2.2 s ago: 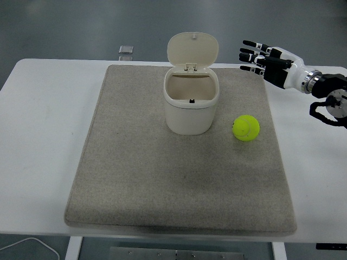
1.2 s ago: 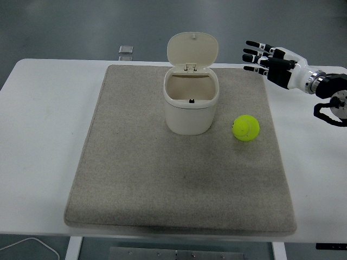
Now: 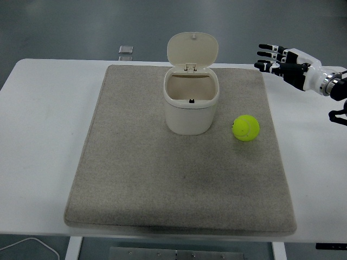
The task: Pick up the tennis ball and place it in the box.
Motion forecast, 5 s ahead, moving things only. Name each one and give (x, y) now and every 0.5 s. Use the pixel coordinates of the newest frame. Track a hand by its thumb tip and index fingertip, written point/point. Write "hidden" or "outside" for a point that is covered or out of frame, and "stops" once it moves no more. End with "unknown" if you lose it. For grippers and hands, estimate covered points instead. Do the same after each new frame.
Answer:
yellow tennis ball: (246, 128) (246, 128) (246, 128) (246, 128) (246, 128) (246, 128) (246, 128) (246, 128) (246, 128) (245, 127) (248, 110)
black and white robot hand: (255, 66)/(259, 46) (257, 79)/(257, 51) (263, 97)/(256, 65) (264, 112)/(252, 79) (263, 126)/(247, 92) (259, 137)/(240, 103) (250, 141)/(231, 108) (248, 143)/(229, 112) (247, 143)/(229, 118) (245, 141)/(229, 120) (248, 125)/(231, 103)

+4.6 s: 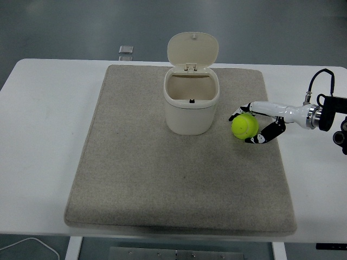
yellow tennis ball: (245, 126) (249, 105) (235, 85) (205, 79) (199, 78) (197, 84) (194, 95) (194, 99) stops
black and white robot hand: (245, 141)/(229, 120) (248, 120)/(232, 98) (235, 102)/(216, 78) (205, 96)/(186, 71) (198, 95)/(180, 70) (198, 95)/(180, 68) (202, 98)/(182, 66) (214, 100)/(193, 68) (236, 84)/(220, 55) (247, 60)/(245, 39) (247, 58)/(251, 42)

